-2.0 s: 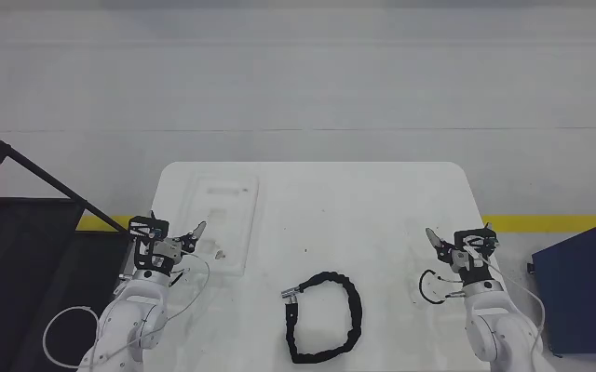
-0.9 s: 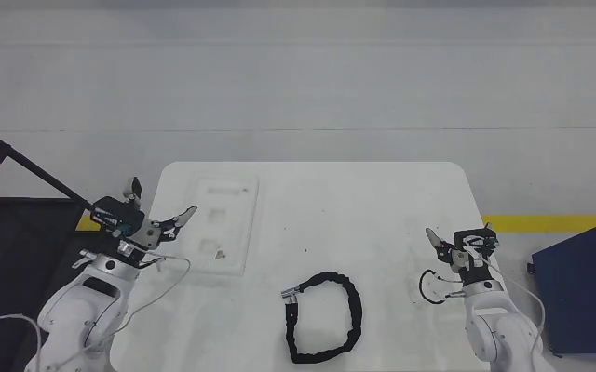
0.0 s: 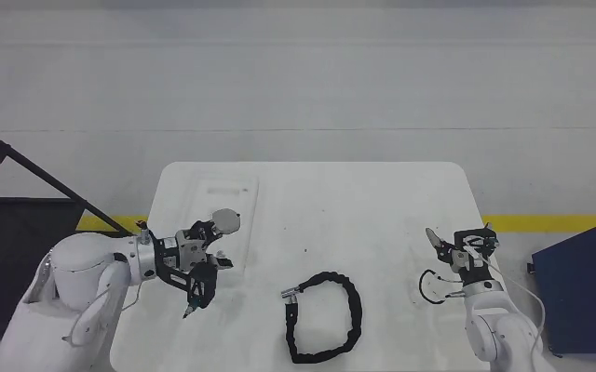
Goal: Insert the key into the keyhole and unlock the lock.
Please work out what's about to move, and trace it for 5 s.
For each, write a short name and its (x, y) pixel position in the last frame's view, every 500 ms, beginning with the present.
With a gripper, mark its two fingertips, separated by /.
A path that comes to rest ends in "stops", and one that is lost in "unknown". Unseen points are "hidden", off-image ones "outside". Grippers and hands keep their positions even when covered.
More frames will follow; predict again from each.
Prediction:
robot's left gripper: (238, 215)/(231, 267) (225, 245)/(192, 256) (227, 240)/(183, 247) (248, 240)/(204, 243) (245, 254)/(199, 256) (235, 255)/(211, 256) (232, 256)/(210, 257) (231, 255)/(213, 255) (226, 252)/(217, 252) (225, 251)/(224, 251) (222, 237)/(222, 237)

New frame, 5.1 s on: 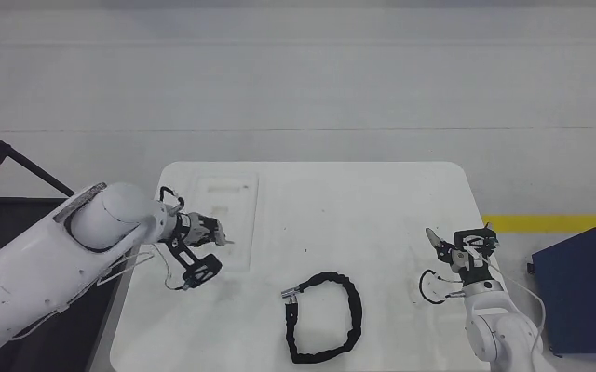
small metal key: (224, 242) (243, 243) (240, 252) stops
robot's left gripper: (225, 238)/(225, 238) (244, 246)/(244, 247) (240, 256)/(240, 256) stops
robot's right gripper: (423, 232)/(483, 225) (423, 232)/(483, 225) (423, 232)/(483, 225) (426, 226)/(488, 214) (360, 238)/(381, 194) (351, 246)/(365, 201) (332, 284)/(324, 226) (341, 329)/(309, 275) (325, 320)/(302, 264) (327, 298)/(309, 252) (320, 288)/(311, 266)

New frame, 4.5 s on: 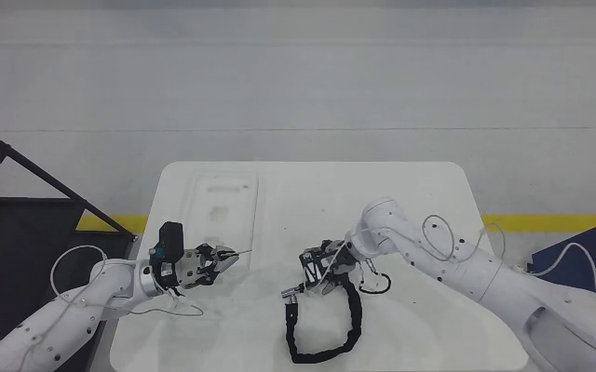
black chain lock with silver cylinder: (322, 317) (322, 317) (322, 317) (323, 316) (322, 310) (322, 302) (321, 303) (322, 282) (315, 283) (302, 296) (289, 304)
robot's right gripper: (327, 298)/(309, 252) (320, 288)/(311, 266) (315, 293)/(306, 272) (310, 291)/(305, 279) (305, 280)/(304, 278) (305, 273)/(304, 272) (336, 291)/(336, 289) (338, 262)/(338, 260) (337, 263)/(337, 261) (302, 300)/(302, 299) (298, 280)/(299, 278)

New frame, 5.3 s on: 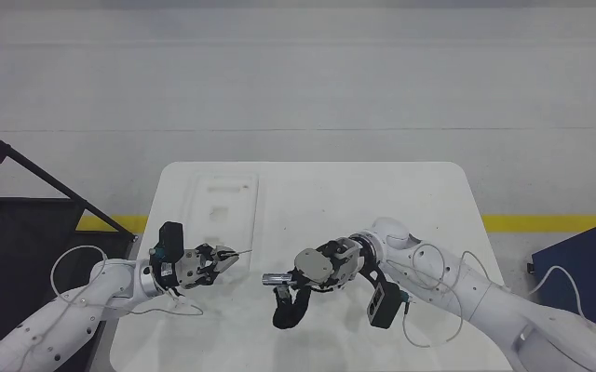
small metal key: (239, 253) (239, 253) (239, 253) (239, 253) (239, 253) (239, 253) (257, 256) (270, 255) (279, 254) (285, 253) (286, 251)
black chain lock with silver cylinder: (291, 298) (300, 284) (309, 270) (318, 258) (329, 267) (320, 276) stops
robot's left gripper: (240, 256)/(240, 256) (240, 256)/(240, 256) (240, 256)/(240, 256) (240, 256)/(240, 256) (240, 256)/(240, 256) (240, 256)/(240, 256) (252, 256)/(252, 256) (278, 255)/(278, 256) (277, 258)/(277, 258) (285, 259)/(285, 259) (288, 258)/(288, 258)
robot's right gripper: (298, 280)/(299, 278) (335, 224)/(336, 223) (330, 237)/(331, 235) (324, 231)/(324, 229) (343, 227)/(343, 225) (332, 249)/(332, 248) (326, 249)/(326, 248) stops

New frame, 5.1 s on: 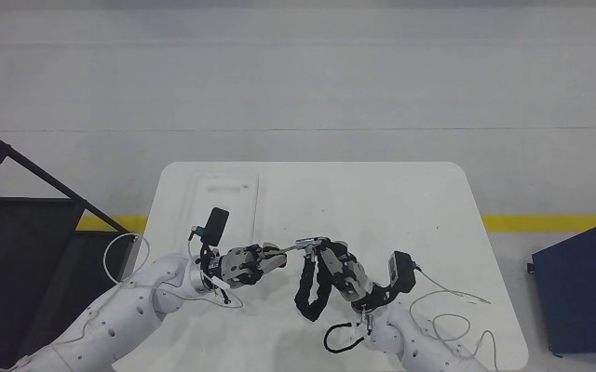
small metal key: (286, 250) (285, 249) (278, 255) (271, 261) (266, 268) (271, 270) (276, 266) (283, 264) stops
robot's left gripper: (287, 257)/(287, 258) (287, 256)/(287, 257) (281, 250)/(281, 251) (283, 275)/(282, 275) (269, 277)/(269, 278) (274, 278)/(274, 279) (279, 272)/(279, 273) (286, 271)/(286, 271) stops

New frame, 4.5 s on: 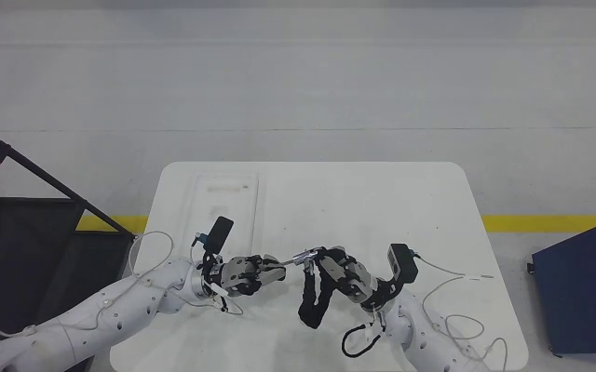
small metal key: (284, 263) (284, 263) (284, 263) (285, 265) (285, 267) (288, 270) (280, 266) (269, 262) (272, 264) (275, 266) (278, 272)
black chain lock with silver cylinder: (315, 285) (315, 285) (315, 285) (314, 291) (313, 297) (300, 304) stops
robot's left gripper: (286, 271)/(286, 272) (286, 271)/(286, 272) (286, 271)/(286, 272) (286, 271)/(286, 272) (286, 271)/(286, 272) (286, 271)/(286, 272) (284, 263)/(284, 264) (262, 266)/(262, 267) (275, 270)/(275, 271) (277, 269)/(277, 270) (279, 264)/(278, 280)
robot's right gripper: (320, 258)/(320, 257) (320, 258)/(320, 257) (320, 258)/(320, 257) (320, 258)/(320, 257) (320, 258)/(320, 257) (317, 262)/(316, 256) (308, 258)/(308, 257) (296, 300)/(311, 242) (283, 308)/(296, 245) (281, 276)/(282, 270) (282, 280)/(283, 280)

